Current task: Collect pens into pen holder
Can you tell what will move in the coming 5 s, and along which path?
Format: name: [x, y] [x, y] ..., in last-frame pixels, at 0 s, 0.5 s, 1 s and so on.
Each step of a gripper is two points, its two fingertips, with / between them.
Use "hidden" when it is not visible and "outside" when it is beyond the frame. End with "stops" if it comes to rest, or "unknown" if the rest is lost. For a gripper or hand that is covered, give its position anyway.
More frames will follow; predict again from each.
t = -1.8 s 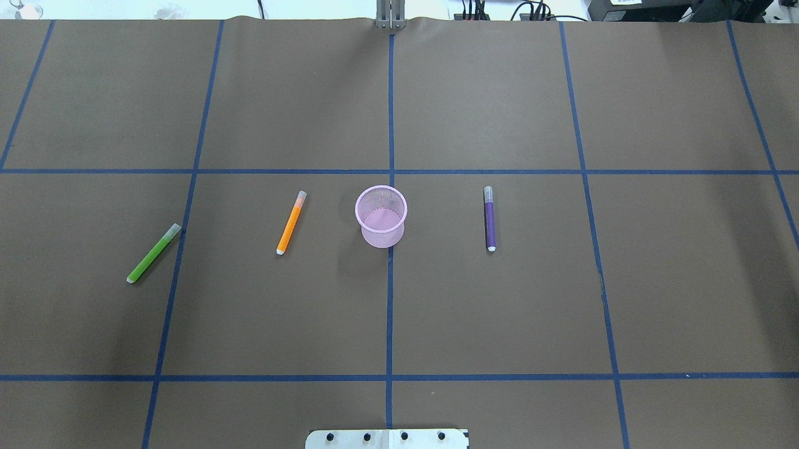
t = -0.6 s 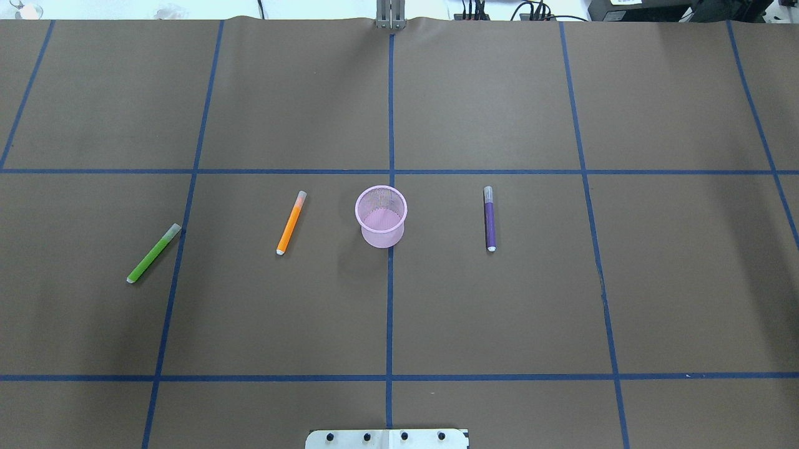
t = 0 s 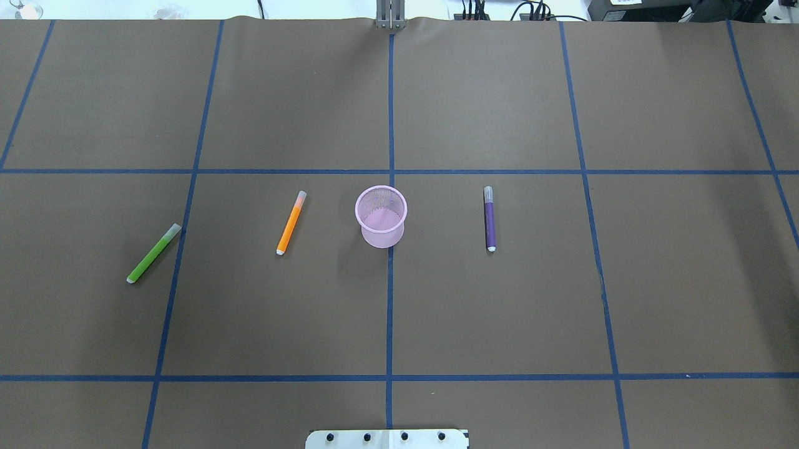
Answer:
robot's left gripper: outside [44, 131]/[81, 148] [97, 142]/[130, 168] [123, 175]/[155, 199] [138, 204]/[173, 225] [148, 217]/[181, 236] [149, 220]/[180, 238] [149, 221]/[179, 238] [149, 221]/[179, 238] [150, 223]/[178, 240] [155, 231]/[181, 246]

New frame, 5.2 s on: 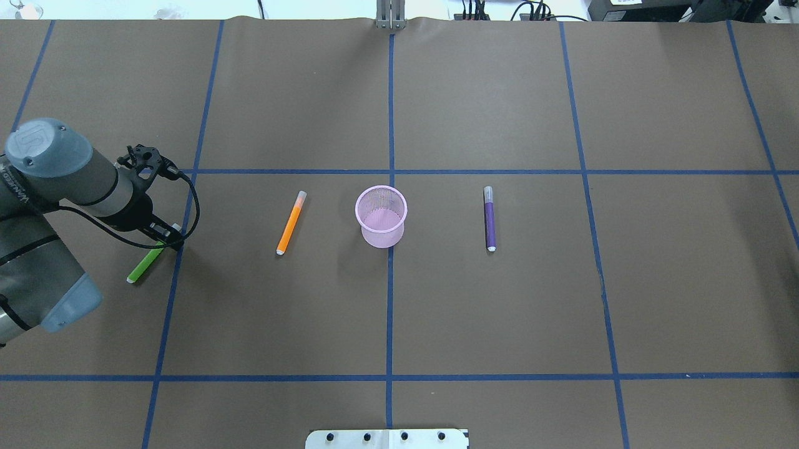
green pen: [154, 253] [154, 253] [154, 253] [154, 253] [154, 253] [154, 253] [155, 255] [159, 256] [160, 250] [163, 227] [177, 209]
robot's left gripper: [157, 233]/[181, 247] [161, 235]/[179, 246] [161, 236]/[179, 247] [162, 238]/[180, 249] [162, 239]/[178, 248] [165, 240]/[178, 248] [167, 240]/[177, 247] [170, 241]/[176, 245] [169, 235]/[176, 238] [172, 205]/[180, 208] [186, 189]/[194, 192]

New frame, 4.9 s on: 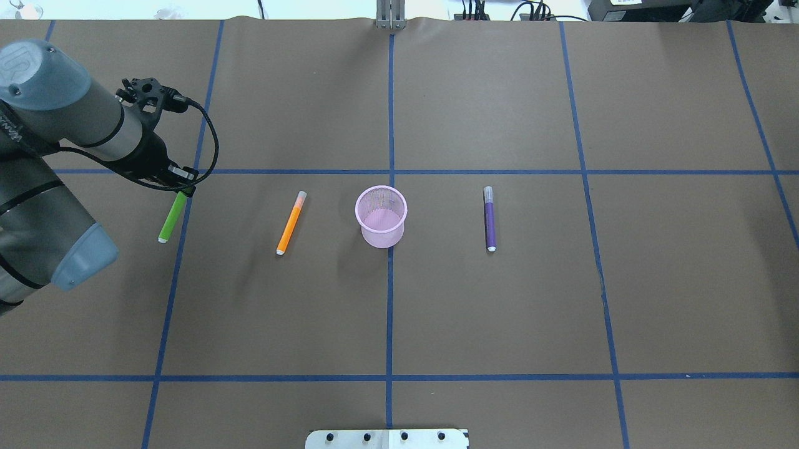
green pen: [176, 210] [189, 201] [202, 192] [215, 183] [217, 181] [218, 180] [222, 176] [228, 170] [240, 161] [252, 153] [256, 150]
robot's left gripper: [184, 190]/[192, 193] [205, 176]/[214, 178] [216, 167]/[225, 169] [221, 163]/[229, 165] [224, 161]/[232, 164] [224, 160]/[233, 162] [227, 158]/[235, 160] [234, 151]/[242, 153] [254, 135]/[263, 137] [259, 132]/[267, 134] [260, 131]/[268, 133]

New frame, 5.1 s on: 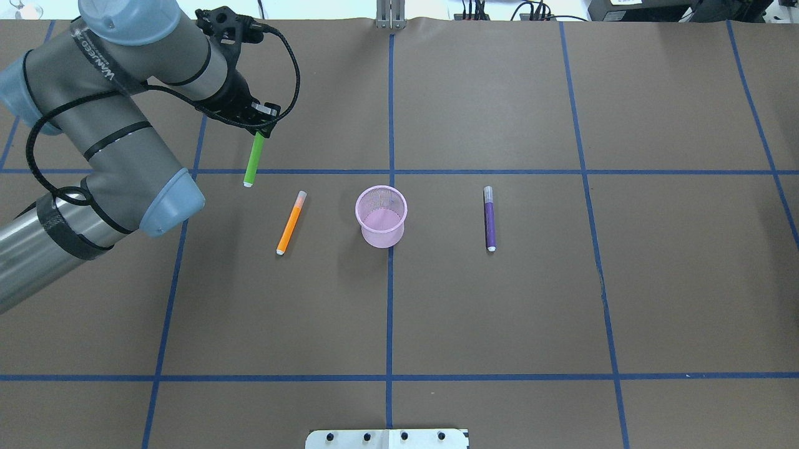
green pen: [256, 150] [258, 149] [302, 134] [349, 124] [383, 143] [387, 157] [366, 173] [364, 184] [376, 213] stops
yellow pen: hidden hidden hidden hidden [795, 135] [785, 121] [782, 117] [777, 107] [770, 99] [757, 92] [731, 95]
robot's left gripper: [260, 131]/[269, 133] [261, 130]/[270, 132] [294, 112]/[303, 113] [343, 97]/[352, 96] [376, 124]/[385, 123] [380, 138]/[389, 137] [358, 154]/[367, 154] [357, 159]/[366, 158] [343, 163]/[386, 160] [319, 165]/[367, 162] [292, 166]/[338, 167]
robot's right gripper: outside outside outside outside [789, 126]/[797, 128] [777, 112]/[785, 114] [775, 108]/[783, 110] [770, 98]/[778, 100] [763, 91]/[771, 93] [752, 81]/[761, 83] [723, 85]/[732, 88]

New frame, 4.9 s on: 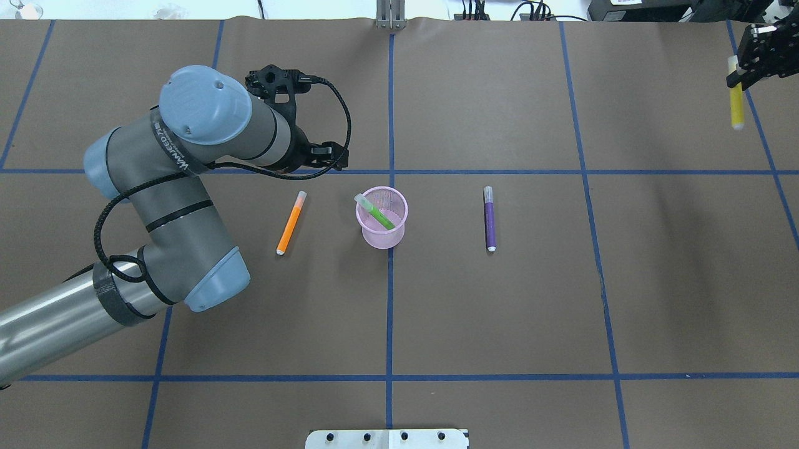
yellow pen: [735, 94] [694, 102] [661, 104] [648, 104] [624, 110] [599, 115] [592, 119] stops
robot's left gripper: [293, 165]/[339, 166] [292, 177]/[334, 179] [286, 184]/[326, 187] [284, 194]/[321, 198] [285, 200]/[319, 204] [286, 202]/[316, 206] [284, 206]/[312, 210] [282, 209]/[308, 212] [285, 212]/[305, 214] stops
robot's right gripper: [727, 84]/[736, 86] [688, 93]/[697, 96] [654, 94]/[662, 97] [640, 94]/[649, 96] [617, 98]/[626, 101] [591, 103]/[600, 106] [585, 107]/[594, 110] stops

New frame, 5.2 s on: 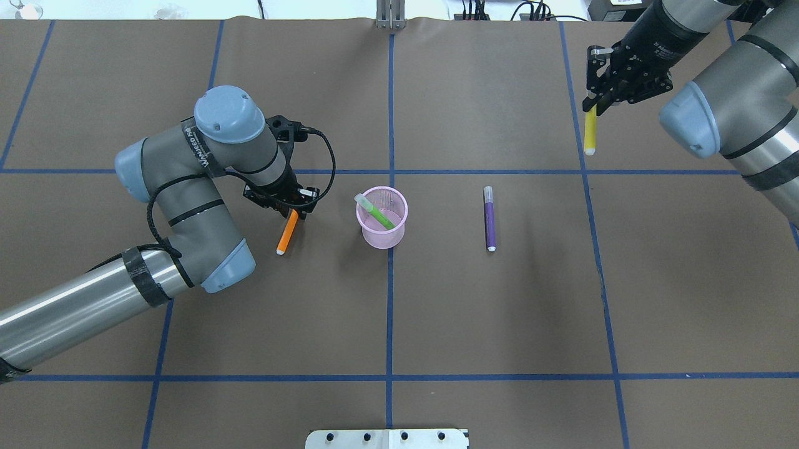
orange pen: [291, 223] [293, 223] [294, 214] [285, 184] [272, 153] [266, 140] [259, 137] [252, 136] [252, 137] [257, 134] [263, 131]
yellow pen: [591, 121] [591, 121] [588, 118] [553, 107] [475, 117] [410, 152] [400, 170] [395, 188] [393, 202] hidden hidden
robot's left gripper: [289, 214]/[305, 216] [294, 214]/[302, 215] [296, 209]/[304, 210] [286, 173]/[294, 174] [273, 139]/[281, 139] [267, 125]/[275, 125] [255, 121]/[264, 121] [253, 123]/[262, 122] [253, 123]/[261, 123] [254, 124]/[262, 124] [277, 105]/[285, 104]
robot's right gripper: [584, 109]/[593, 112] [584, 108]/[593, 111] [583, 108]/[592, 111] [551, 91]/[560, 94] [471, 101]/[480, 105] [405, 136]/[414, 139] [383, 166]/[393, 167] [392, 182]/[401, 183] [387, 193]/[397, 194] [365, 186]/[403, 188] [373, 148]/[425, 154]

